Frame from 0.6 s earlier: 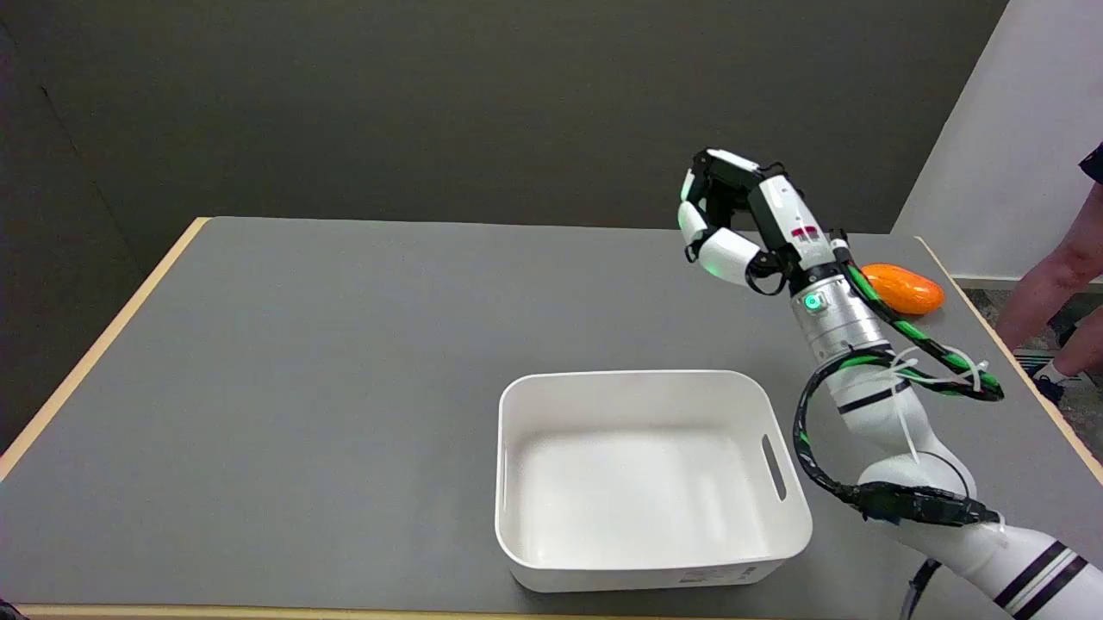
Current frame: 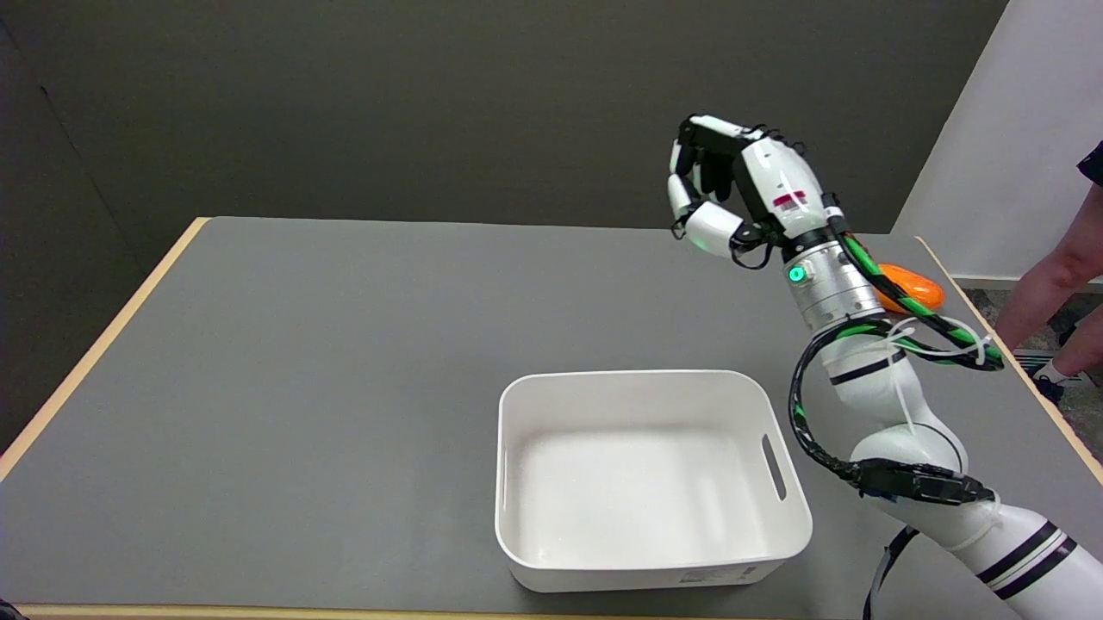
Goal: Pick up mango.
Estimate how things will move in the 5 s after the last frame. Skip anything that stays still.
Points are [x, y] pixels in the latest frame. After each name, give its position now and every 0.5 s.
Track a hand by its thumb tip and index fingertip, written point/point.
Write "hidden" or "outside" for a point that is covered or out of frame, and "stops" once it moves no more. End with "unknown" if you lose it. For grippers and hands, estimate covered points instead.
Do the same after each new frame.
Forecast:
five-fingered robot hand: [674, 172]/[674, 164] [717, 177]/[717, 168] [760, 183]/[760, 172] [803, 188]/[803, 176] [823, 158]/[849, 97] [840, 180]/[877, 108] [861, 230]/[896, 164] [867, 259]/[898, 201] [870, 284]/[896, 232] stops

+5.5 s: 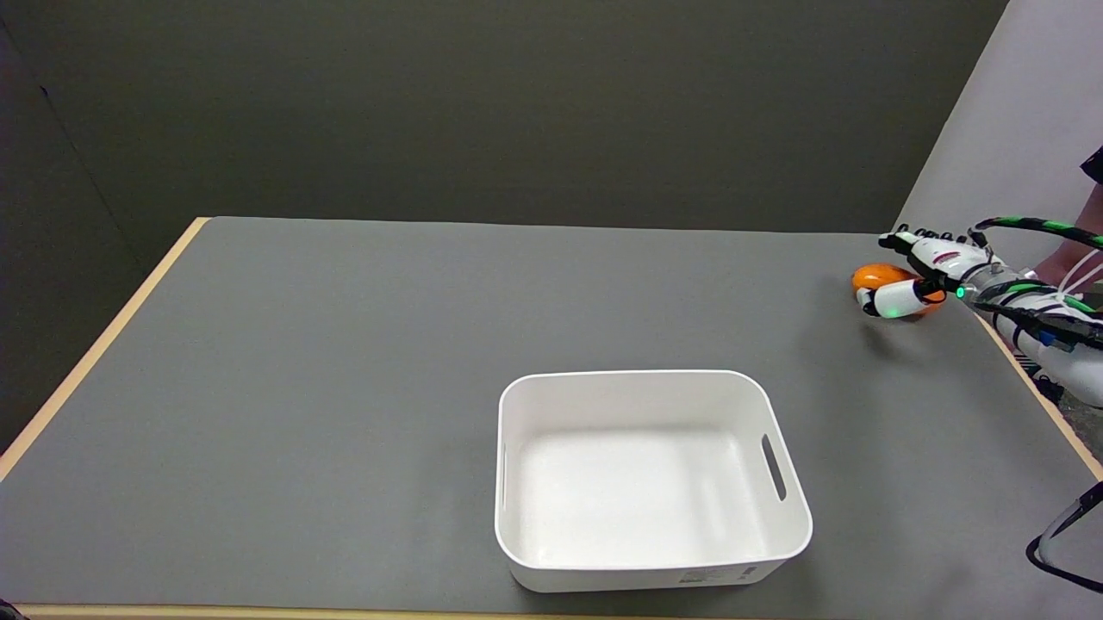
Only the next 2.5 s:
orange mango: [898, 288] [898, 286] [903, 297] [895, 278] [881, 247] [868, 217]
five-fingered robot hand: [862, 291]/[881, 241] [860, 304]/[876, 252] [868, 309]/[881, 268] [858, 283]/[878, 250] [840, 247]/[872, 219] [823, 211]/[866, 188]

